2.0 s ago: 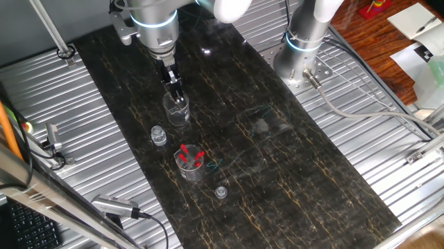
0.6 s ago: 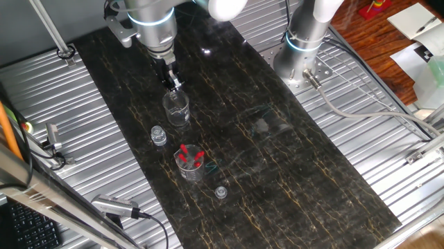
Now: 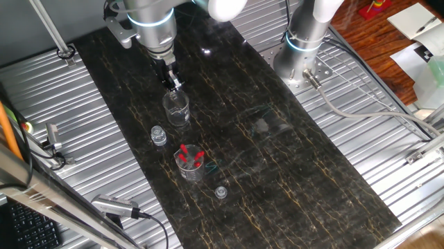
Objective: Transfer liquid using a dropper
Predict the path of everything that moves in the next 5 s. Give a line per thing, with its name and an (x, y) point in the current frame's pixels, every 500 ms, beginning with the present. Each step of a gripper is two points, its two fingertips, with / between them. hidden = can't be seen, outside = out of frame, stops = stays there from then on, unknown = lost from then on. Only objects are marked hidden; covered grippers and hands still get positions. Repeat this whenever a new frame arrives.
gripper: (171, 93)/(171, 93) (172, 96)/(172, 96) (170, 107)/(170, 107) (170, 107)/(170, 107) (171, 106)/(171, 106) (171, 107)/(171, 107) (181, 123)/(181, 123) (189, 144)/(185, 140) (198, 149)/(195, 145) (200, 154)/(196, 149) (200, 157)/(196, 152)

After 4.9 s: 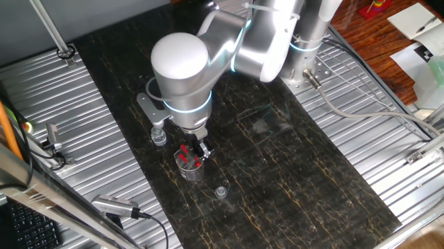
glass dropper with red bulb: (194, 163) (194, 163) (194, 163) (194, 163) (193, 163) (193, 158) (192, 148) (191, 138) (187, 128) (177, 121) (169, 119)
gripper: (200, 156)/(197, 151) (200, 157)/(197, 152) (200, 158)/(196, 153) (198, 157)/(197, 155) (197, 156)/(197, 156) (195, 151)/(194, 151) (194, 143)/(193, 143) (195, 128)/(195, 128) (190, 117)/(190, 117) (179, 113)/(179, 113) (166, 112)/(166, 111)

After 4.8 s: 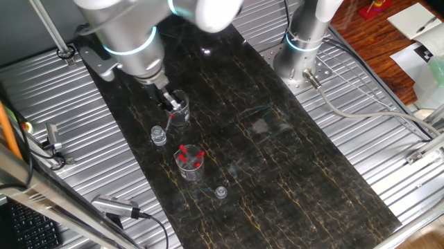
glass dropper with red bulb: (170, 120) (167, 119) (164, 118) (162, 117) (162, 120) (162, 123) stops
gripper: (169, 111)/(169, 111) (164, 110)/(163, 110) (162, 110)/(162, 110) (163, 109)/(163, 109) (163, 114)/(162, 114) (163, 118)/(162, 118) stops

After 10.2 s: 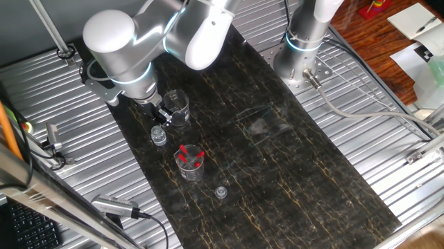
glass dropper with red bulb: (160, 129) (161, 129) (160, 129) (159, 128) (158, 127) (157, 125) (156, 124) (157, 120) stops
gripper: (164, 125)/(160, 122) (164, 125)/(160, 122) (164, 125)/(160, 122) (164, 125)/(160, 122) (160, 123)/(159, 122) (157, 122)/(156, 121) (156, 120)/(154, 118) (156, 114)/(155, 113) (159, 109)/(158, 108) (158, 112)/(156, 111) (157, 113)/(155, 112)

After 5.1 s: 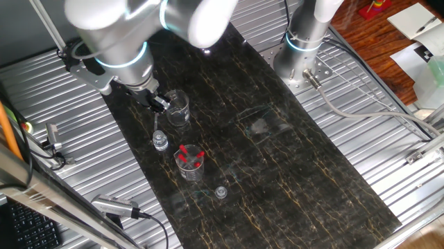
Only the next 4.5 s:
glass dropper with red bulb: (156, 118) (155, 120) (156, 109) (157, 98) (160, 87) (168, 80) (174, 81) (178, 89) (178, 96) (177, 100)
gripper: (158, 113)/(156, 111) (157, 113)/(155, 112) (158, 112)/(156, 111) (155, 99)/(153, 98) (161, 80)/(159, 79) (173, 71)/(171, 70) (177, 75)/(175, 74) (180, 83)/(178, 82) (180, 92)/(178, 91) (180, 96)/(178, 96)

